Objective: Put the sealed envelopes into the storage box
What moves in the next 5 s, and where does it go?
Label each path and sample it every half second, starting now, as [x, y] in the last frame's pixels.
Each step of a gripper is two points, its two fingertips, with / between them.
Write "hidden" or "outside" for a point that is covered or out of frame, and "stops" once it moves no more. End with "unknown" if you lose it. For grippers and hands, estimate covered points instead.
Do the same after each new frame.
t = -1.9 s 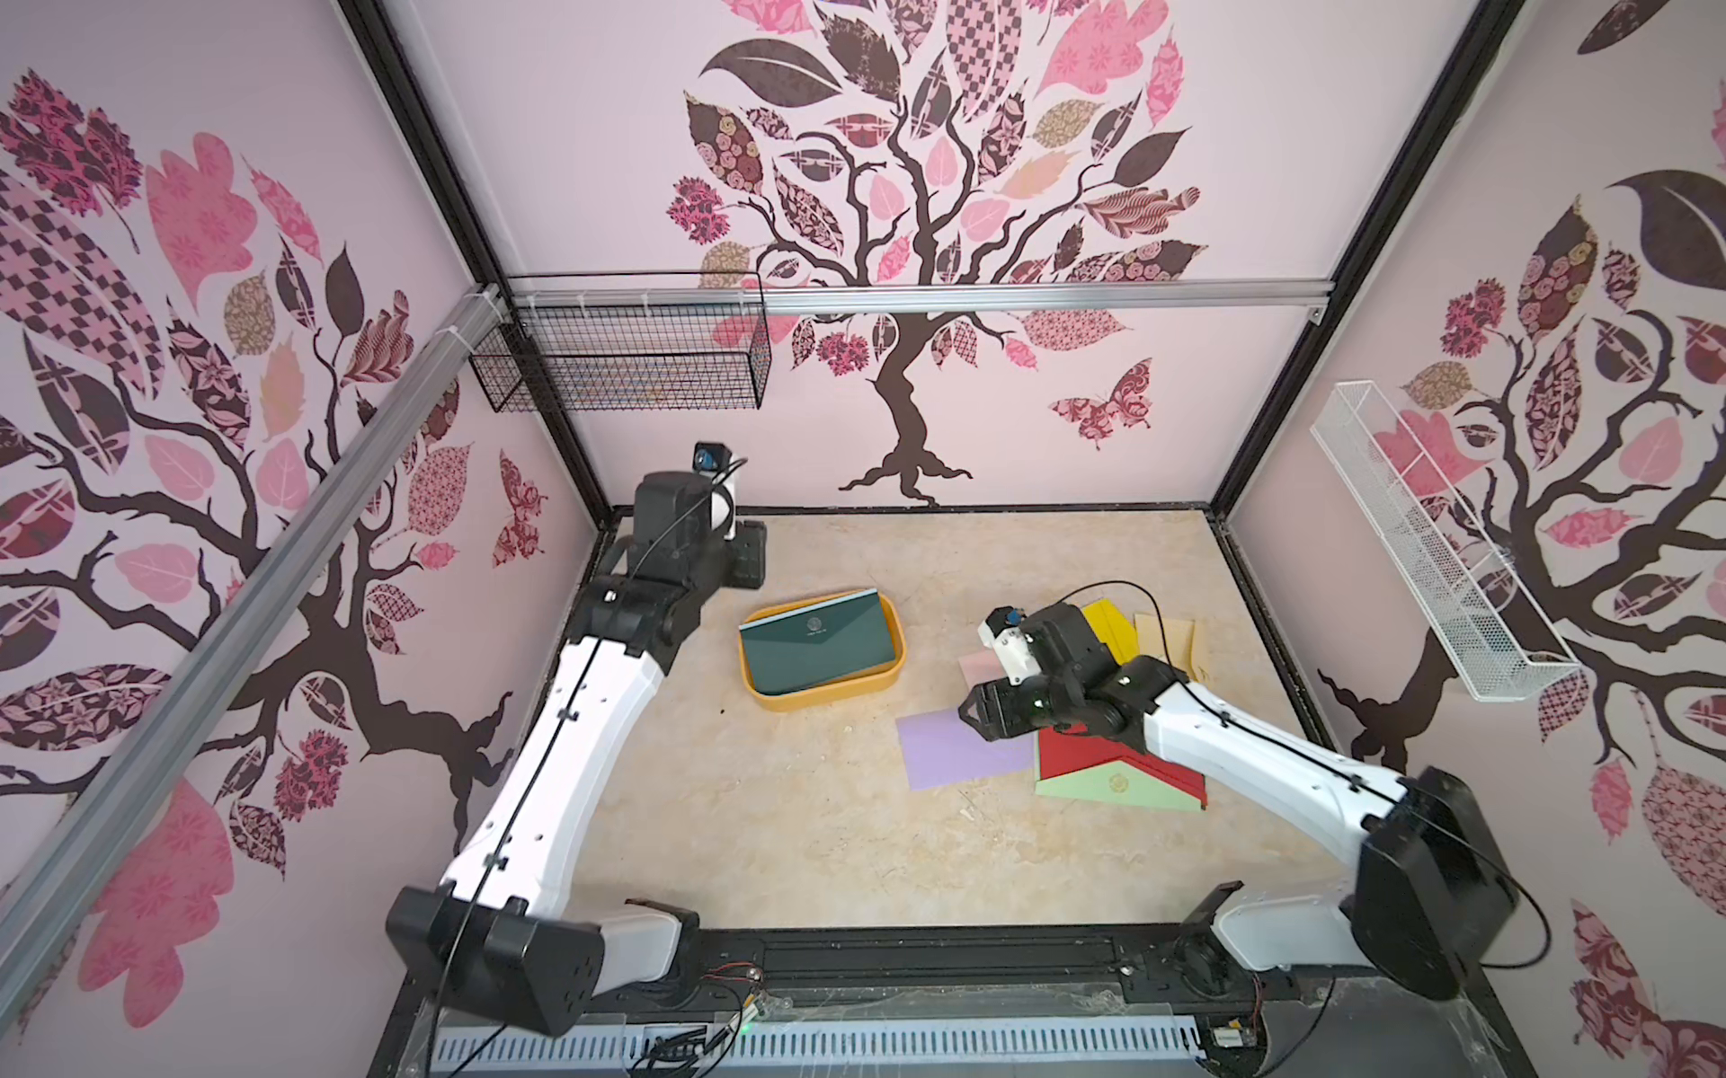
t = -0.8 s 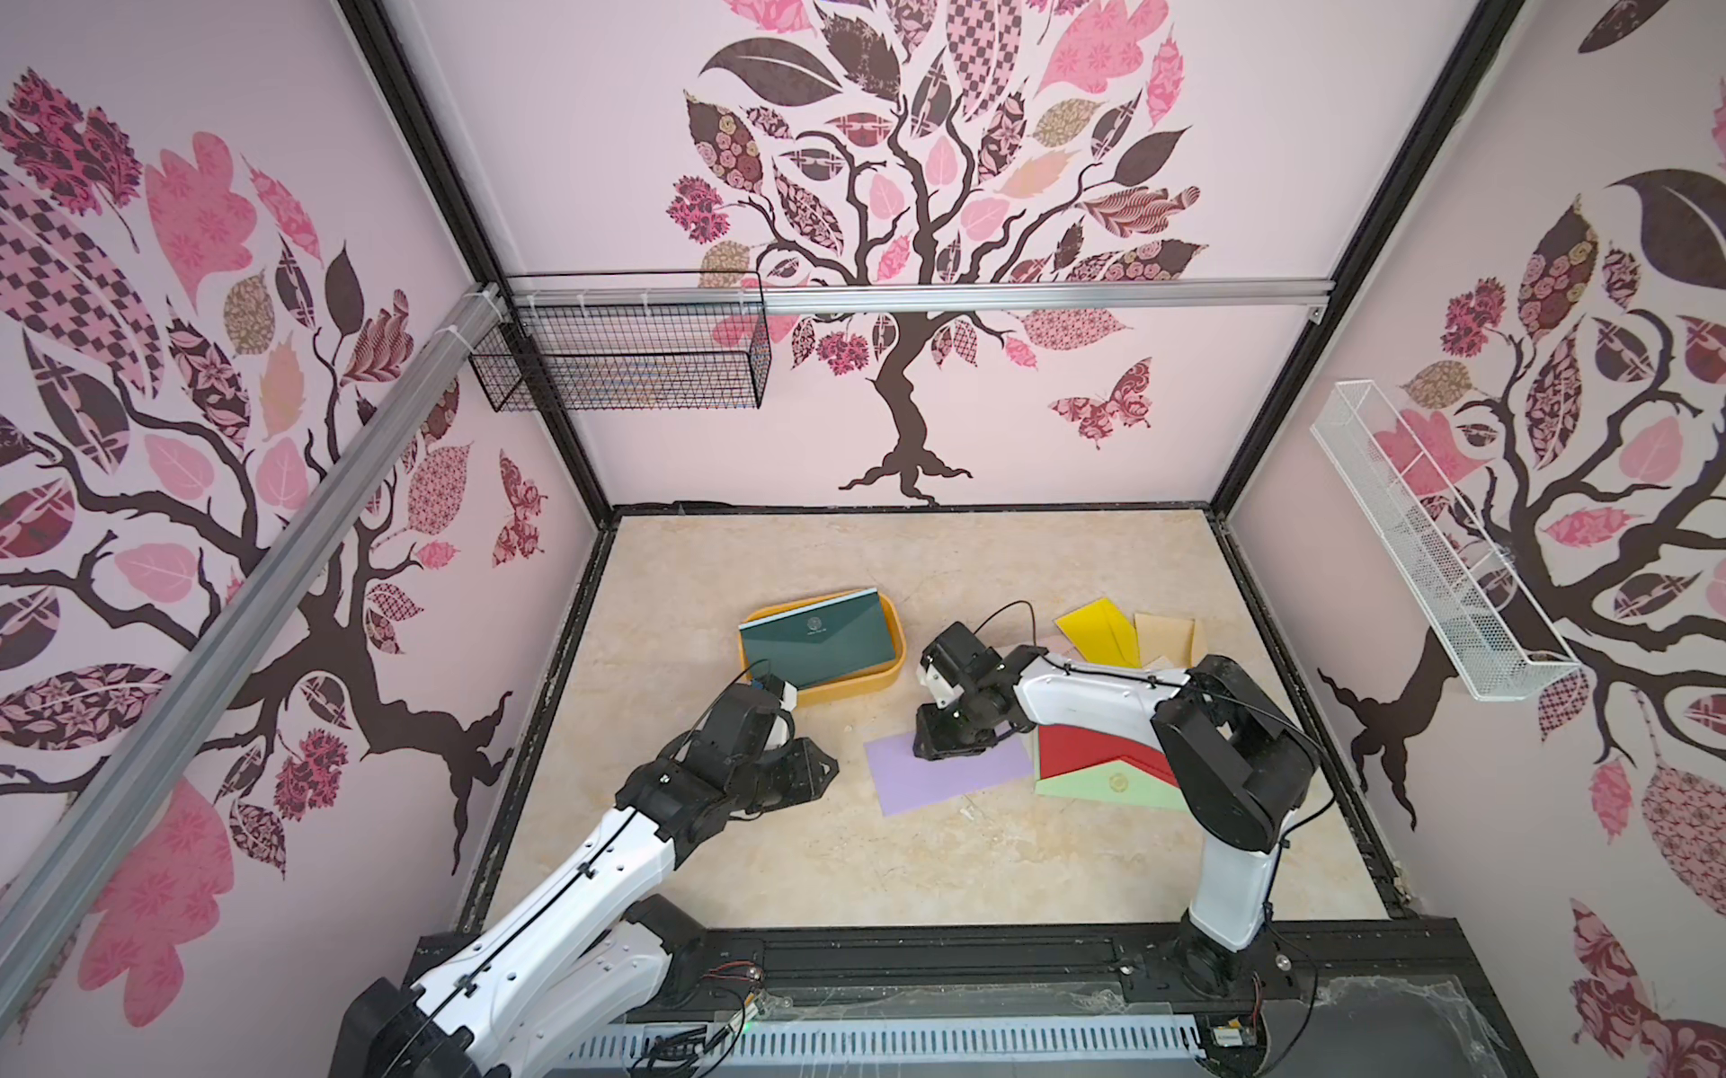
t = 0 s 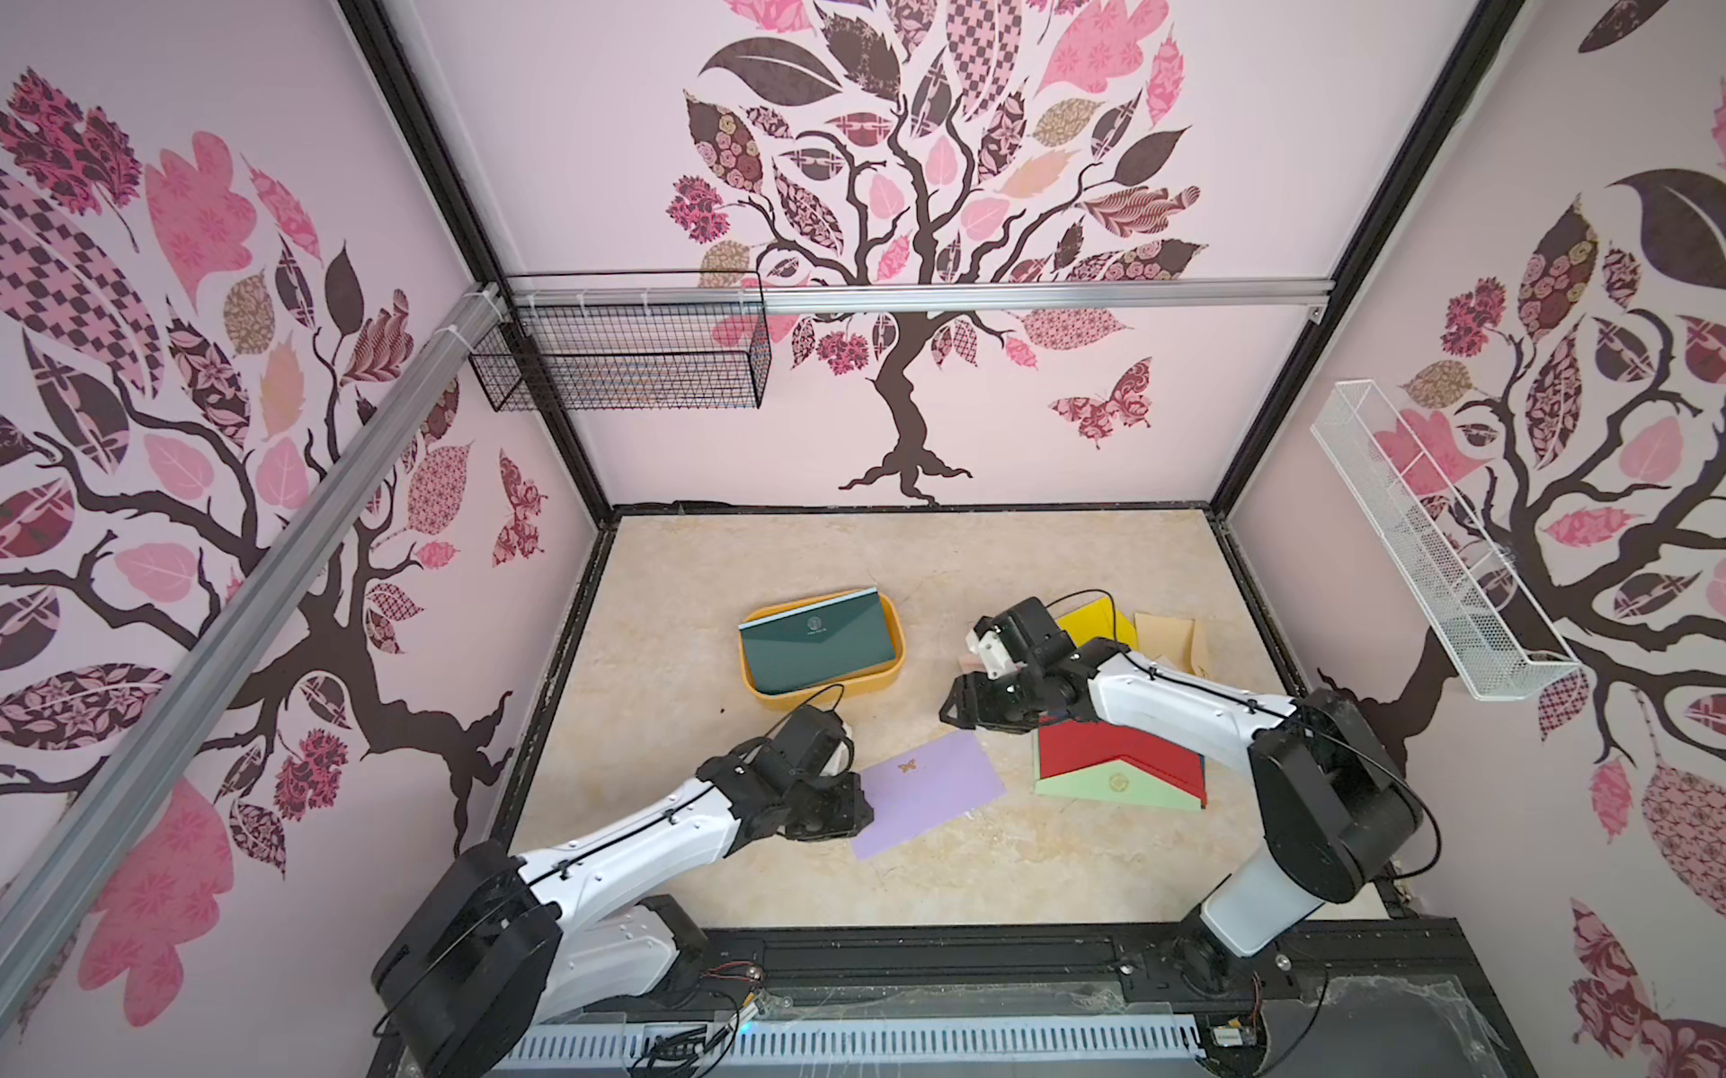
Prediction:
purple envelope: [922, 795] [922, 795] [922, 795] [920, 791] [920, 790] [918, 788] [913, 781] [902, 772] stops
robot's left gripper: [864, 818]/[873, 817] [860, 825]/[865, 825] [859, 822]/[863, 822] [859, 820]/[862, 820] [860, 819]/[861, 819] [859, 818]/[861, 818] [859, 815]/[861, 815] [843, 810]/[845, 810] stops
robot's right gripper: [940, 717]/[974, 721] [951, 732]/[986, 734] [943, 733]/[974, 736] [935, 725]/[965, 731] [944, 722]/[976, 724] [938, 723]/[968, 726] [928, 725]/[955, 730] [960, 731]/[991, 733] [947, 748]/[974, 754] [936, 753]/[961, 763] [948, 733]/[975, 737]

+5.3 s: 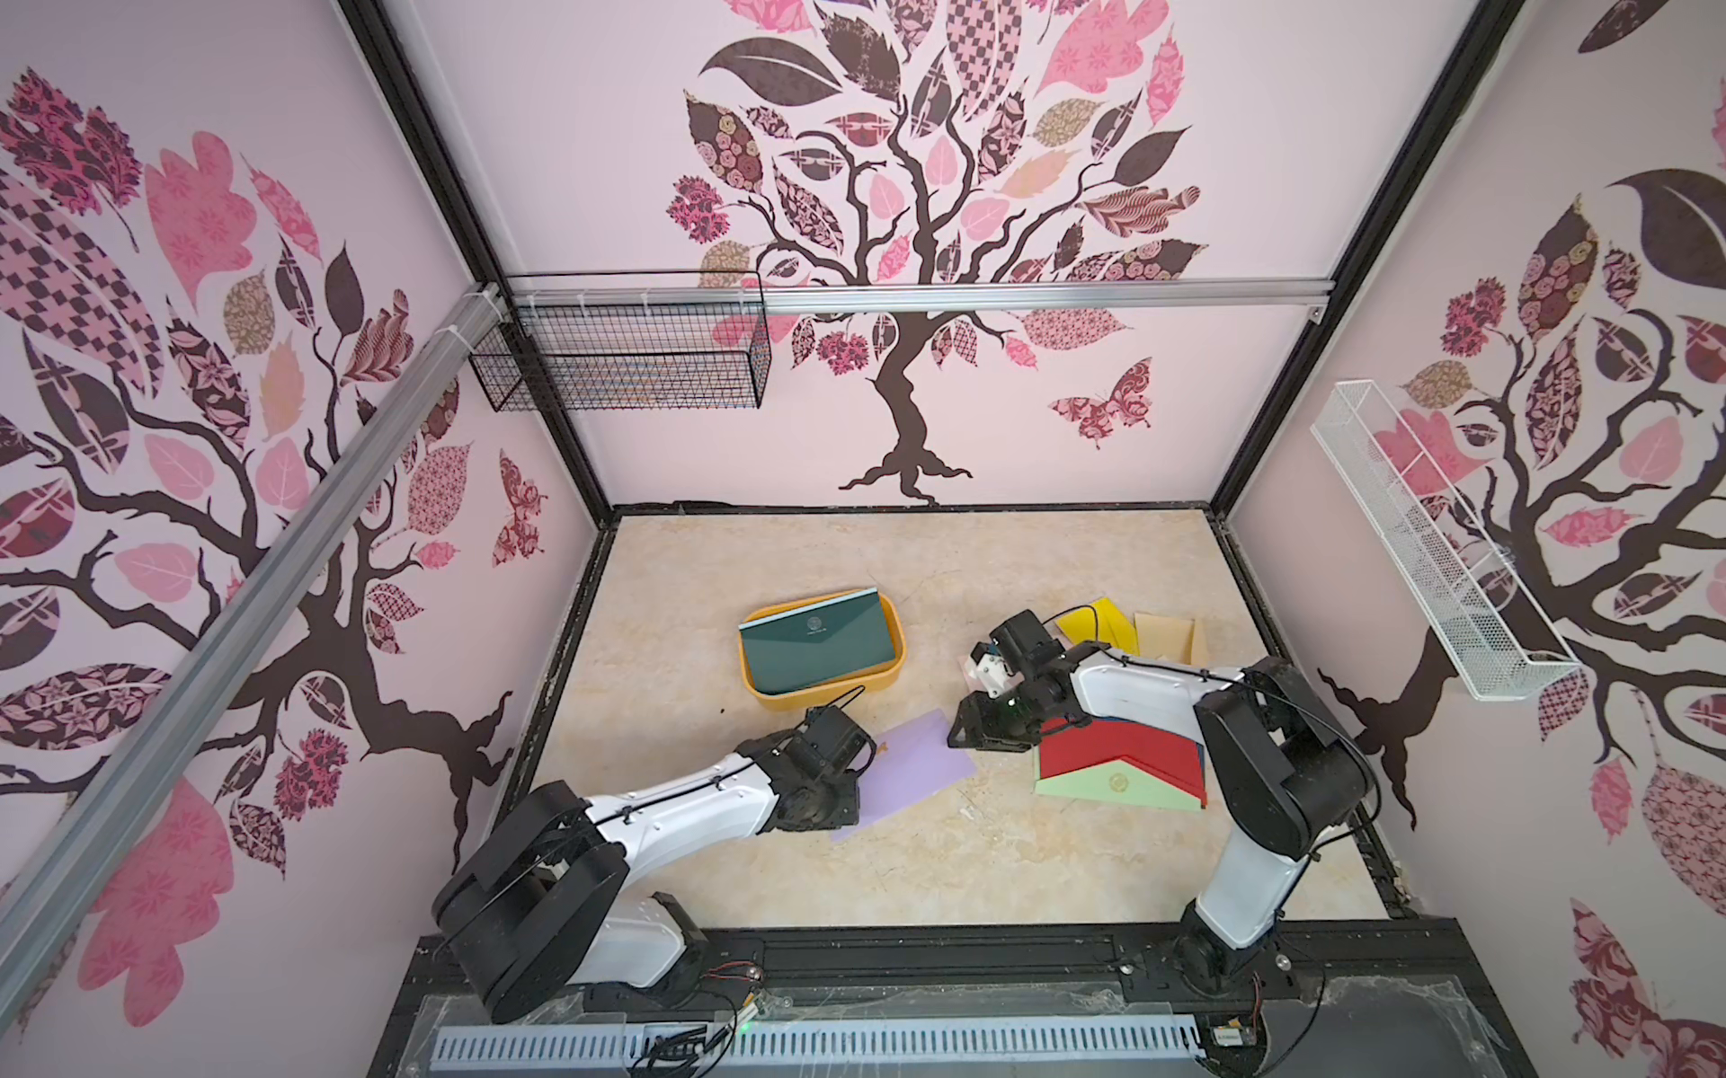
robot's right gripper: [949, 745]/[976, 748] [935, 745]/[961, 750] [924, 753]/[947, 763] [911, 722]/[929, 741] [927, 696]/[947, 708] [924, 714]/[942, 728] [913, 703]/[927, 715] [900, 705]/[914, 718] [894, 699]/[903, 708] [891, 702]/[895, 706] [889, 702]/[890, 703]

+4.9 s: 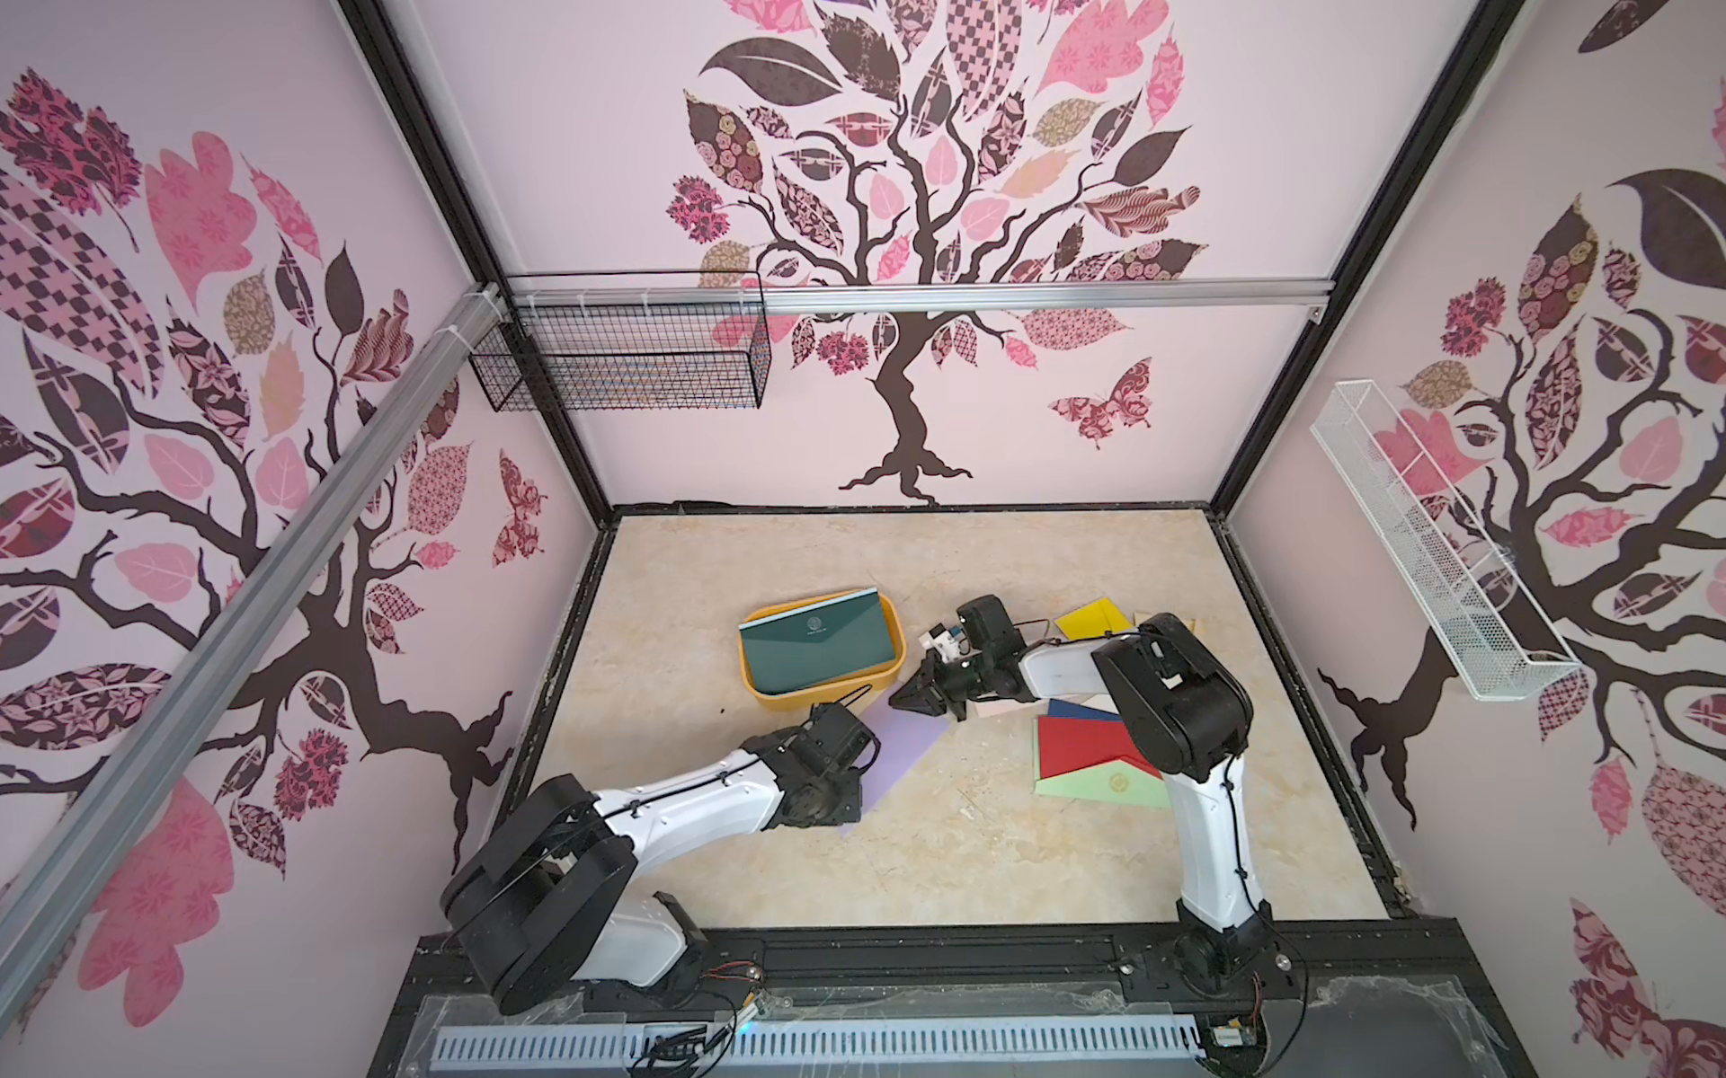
purple envelope: [876, 757] [884, 762] [891, 767] [895, 766] [898, 763] [898, 764] [898, 765] [876, 718] [830, 620] [820, 631] [822, 641]
robot's left gripper: [837, 805]/[839, 805] [821, 799]/[854, 800] [826, 751]/[866, 754] [850, 756]/[887, 765] [857, 755]/[887, 764] [860, 744]/[887, 758] [874, 755]/[877, 756] [861, 729]/[862, 729] [829, 608]/[830, 609] [816, 618]/[817, 619] [813, 626]/[813, 628]
robot's right gripper: [890, 702]/[890, 703] [898, 717]/[898, 717] [907, 712]/[907, 712] [913, 711]/[914, 711] [914, 713]/[914, 713] [911, 719]/[911, 719] [912, 719]/[912, 719] [939, 702]/[949, 694] [980, 731]/[996, 723] stops

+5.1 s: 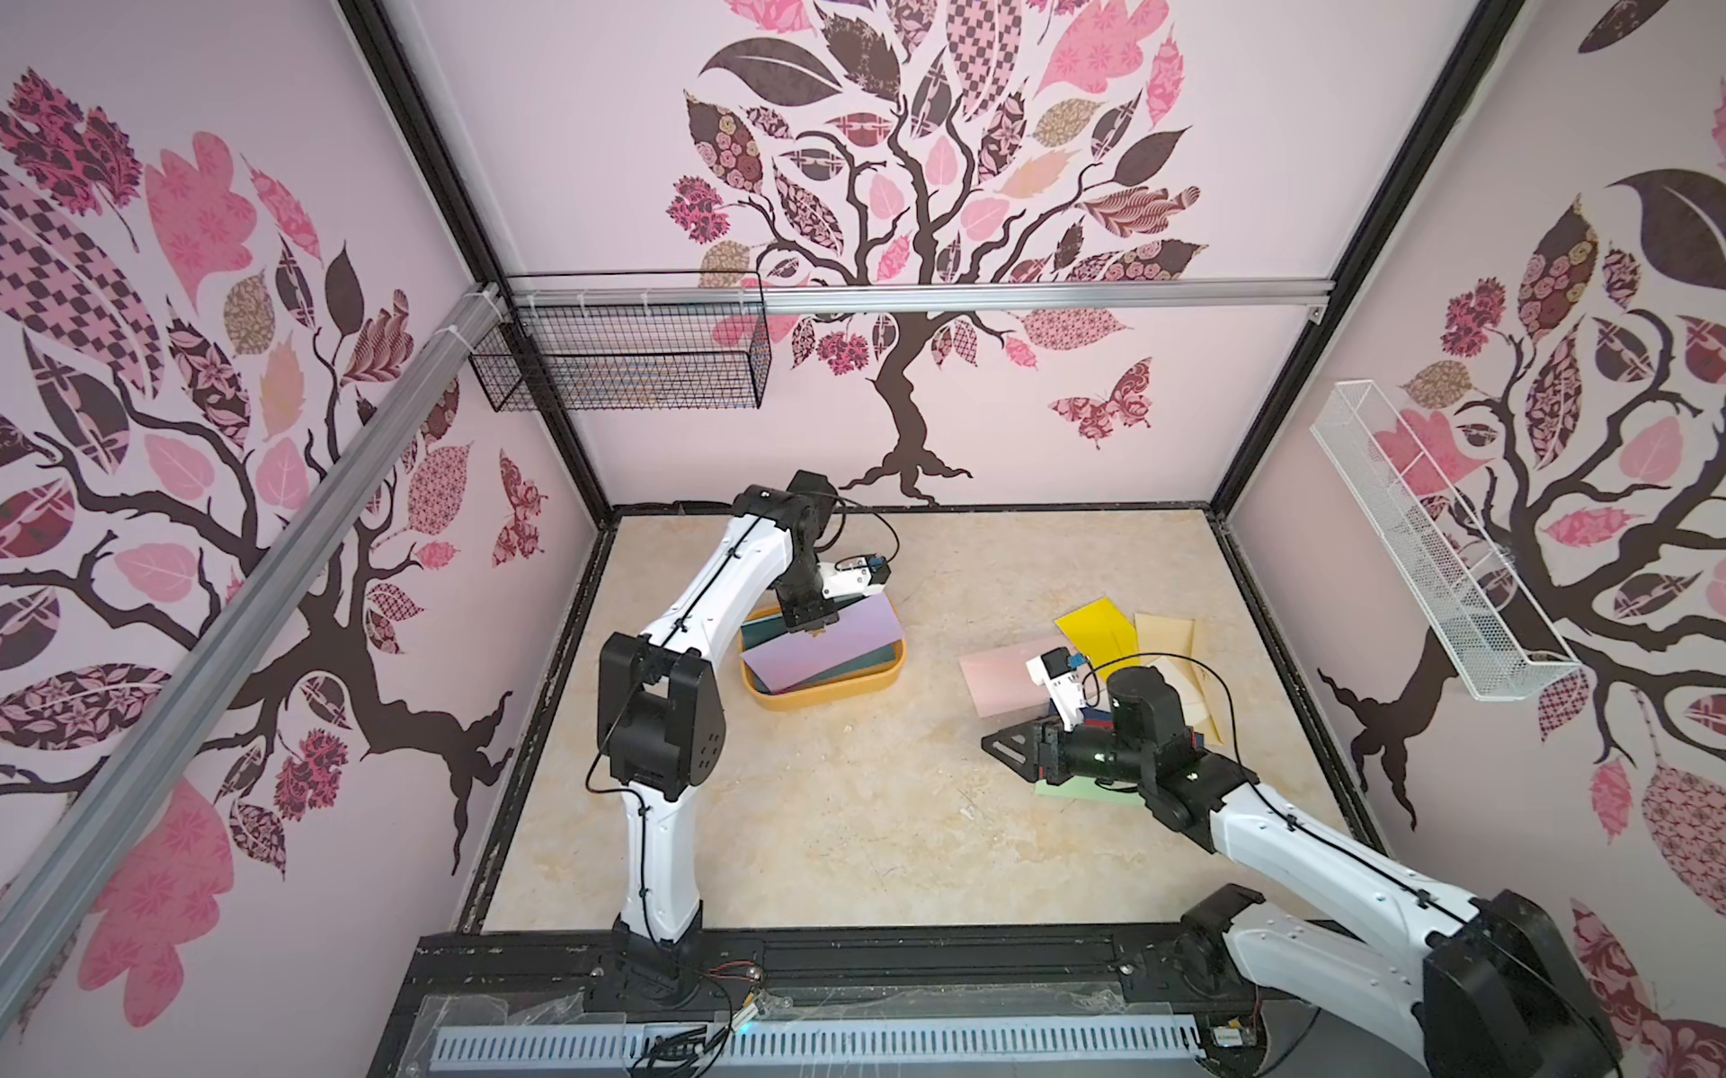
pink envelope: [1027, 674] [1027, 674] [1027, 674] [1027, 674] [1027, 674] [1027, 674] [1027, 674] [1005, 695] [977, 722] [949, 749] [901, 779]
robot's left gripper: [813, 621]/[813, 623] [808, 619]/[809, 620] [809, 628]/[809, 629] [810, 601]/[815, 614] [717, 481]/[763, 503] [713, 669]/[765, 661] [750, 731]/[790, 717] [759, 758]/[793, 739] [770, 766]/[798, 748] [799, 774]/[829, 759] [798, 776]/[827, 762]
robot's right gripper: [982, 744]/[998, 737] [981, 743]/[997, 737] [980, 745]/[996, 739] [977, 745]/[992, 741] [983, 721]/[1005, 722] [969, 677]/[996, 680] [958, 696]/[984, 699] [898, 752]/[922, 754] [891, 736]/[917, 738] [972, 706]/[996, 714] [930, 762]/[952, 766]

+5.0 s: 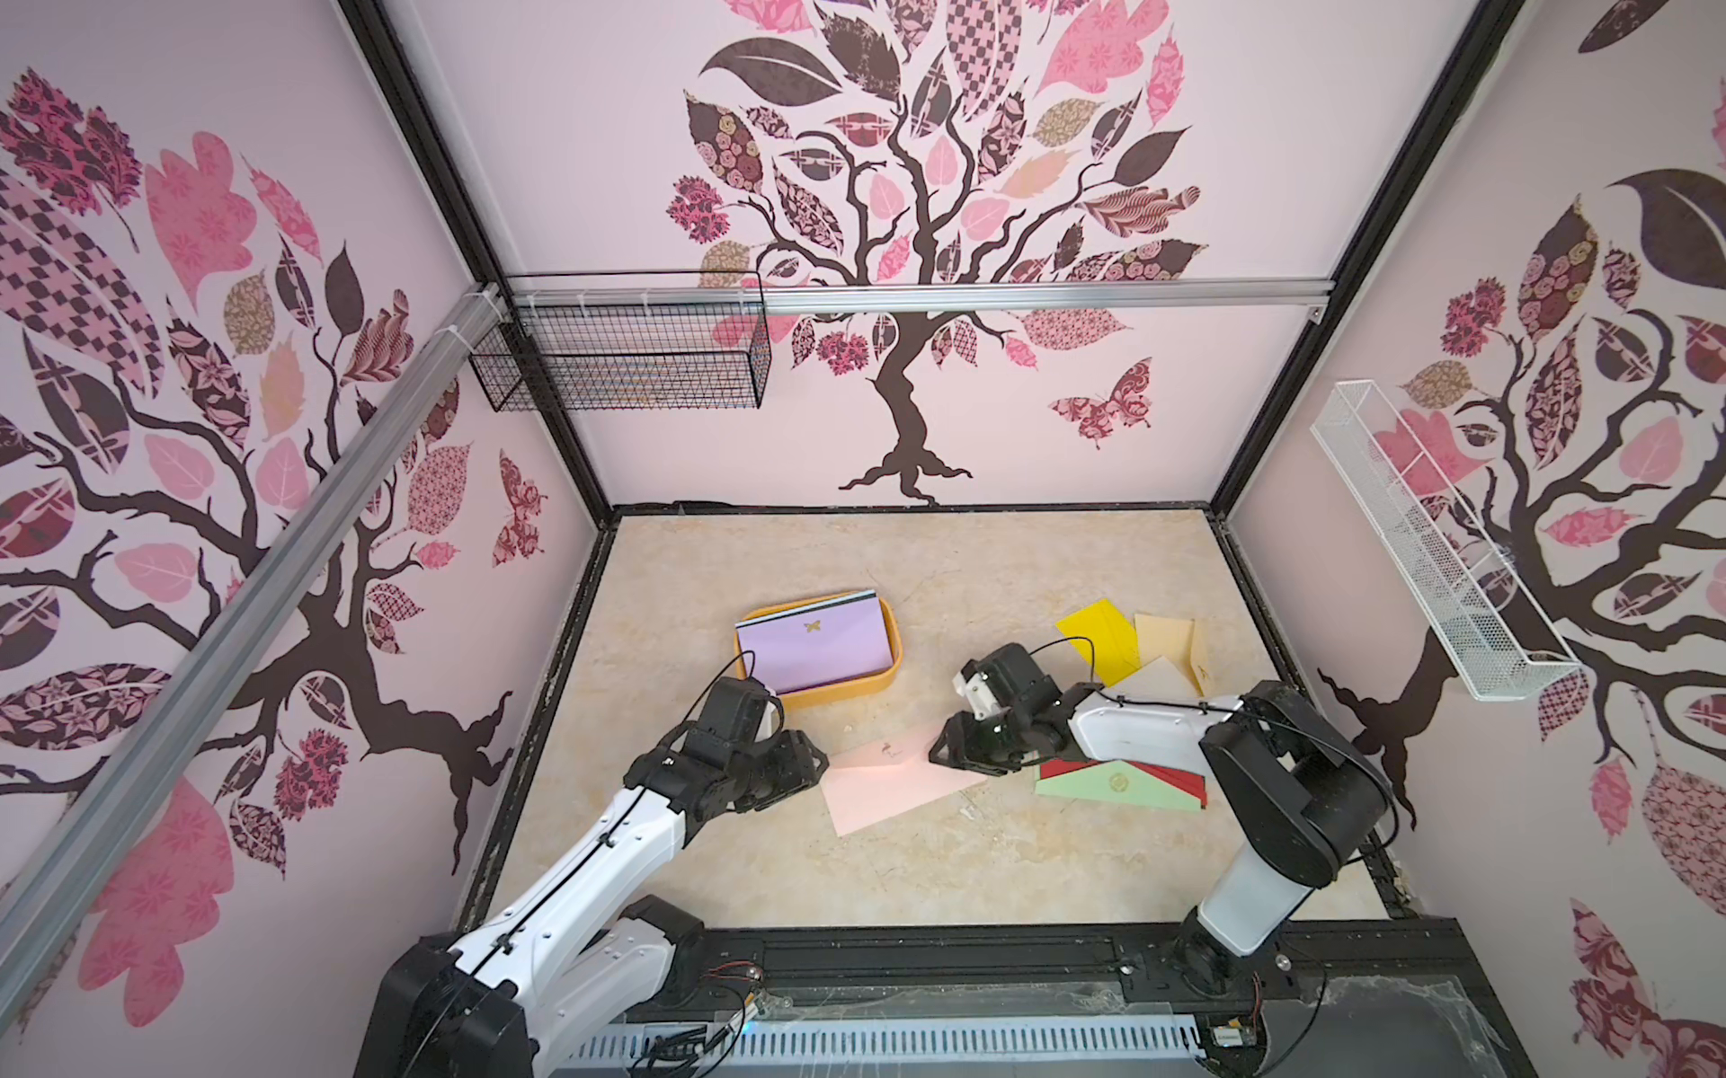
robot's left gripper: [798, 776]/[827, 762] [802, 804]/[821, 793] [812, 807]/[821, 802] [817, 807]/[823, 804] [817, 807]/[823, 804] [817, 807]/[823, 804] [817, 807]/[822, 803] [816, 806]/[822, 803] [816, 805]/[822, 802] [804, 814]/[826, 801] [789, 678]/[836, 686]
robot's right gripper: [930, 762]/[952, 766] [925, 770]/[951, 775] [951, 740]/[978, 746] [939, 751]/[963, 758] [934, 750]/[958, 759] [965, 785]/[991, 791] [948, 797]/[974, 805] [949, 788]/[972, 802] [938, 764]/[947, 771] [949, 769]/[950, 769] [959, 748]/[959, 747]

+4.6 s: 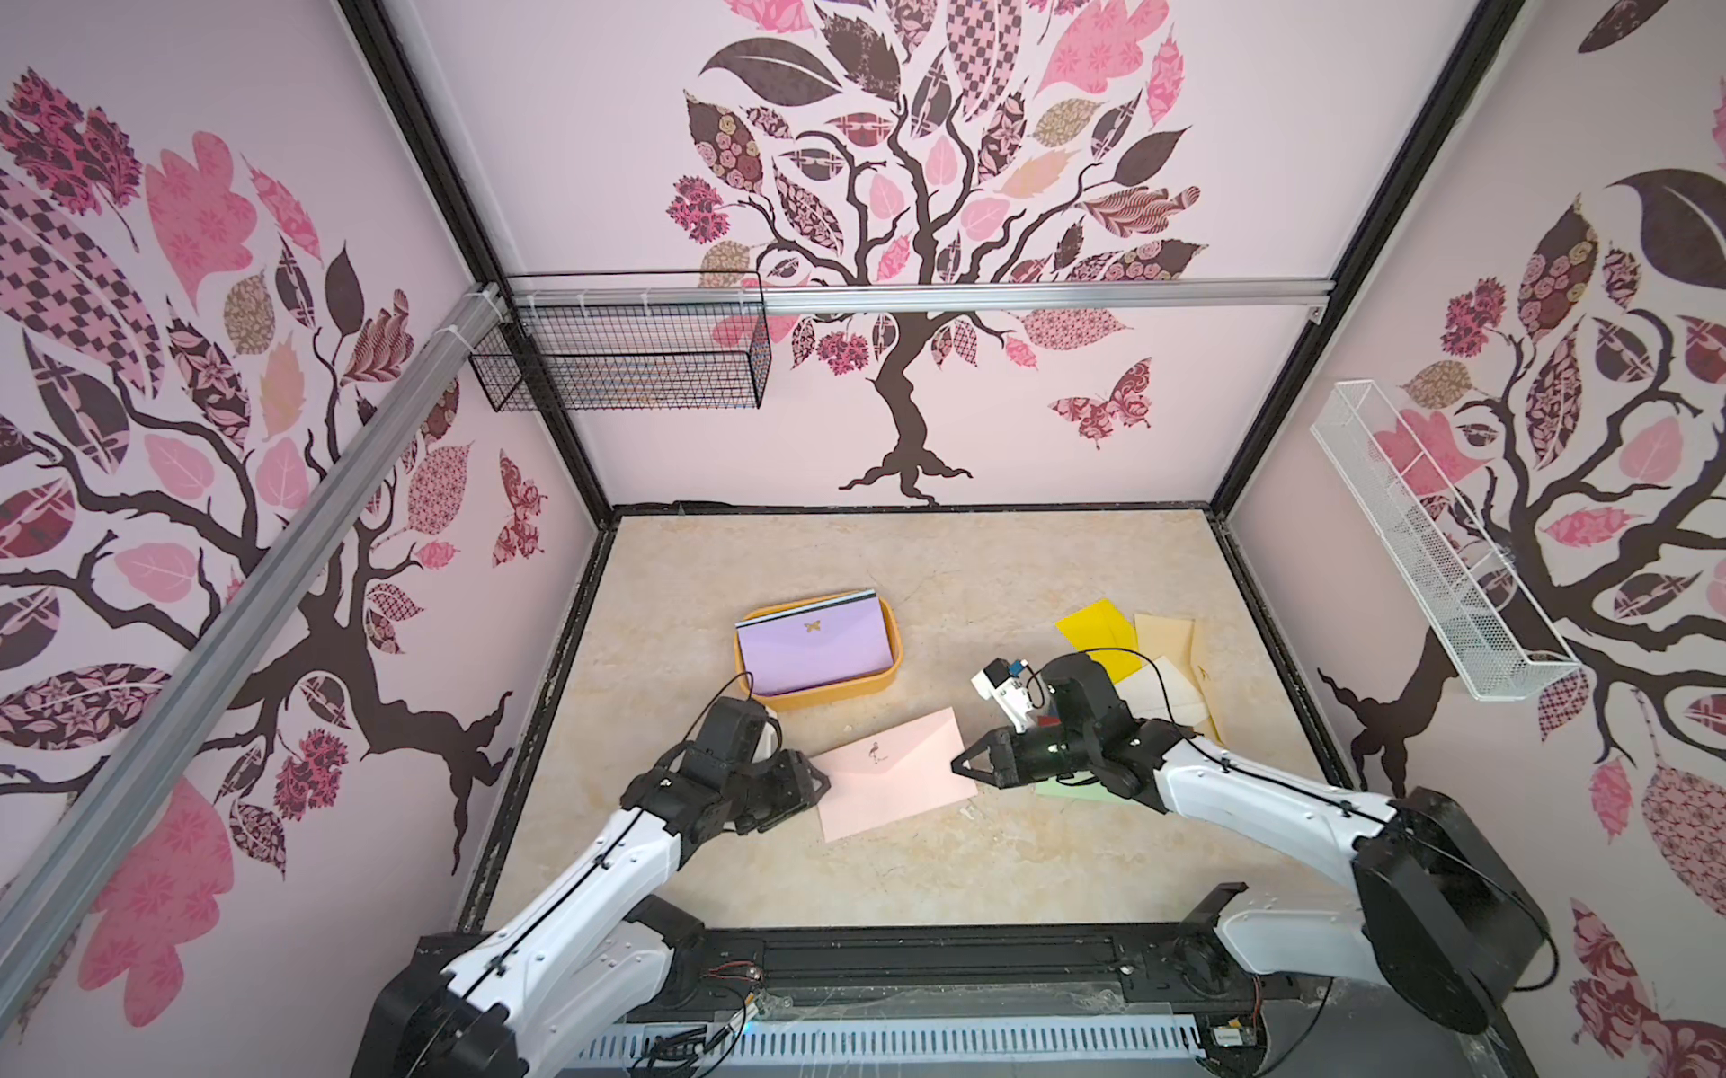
pink envelope: [893, 773] [890, 750] [878, 765] [881, 770] [878, 773] [855, 732] [829, 683] [824, 667] [818, 652] stops
robot's left gripper: [803, 796]/[829, 782] [820, 650]/[865, 677] [839, 683]/[865, 732] [840, 730]/[855, 770] [859, 753]/[859, 755] [845, 732]/[846, 734] [830, 664]/[830, 666] [820, 619]/[821, 621] [815, 628]/[815, 629] stops
robot's right gripper: [953, 767]/[954, 767] [961, 749]/[962, 748] [958, 764]/[958, 763] [961, 769]/[961, 768] [962, 769]/[962, 768] [963, 766]/[969, 735] [976, 765]/[992, 740] [974, 772]/[990, 751] [967, 776]/[983, 756] stops

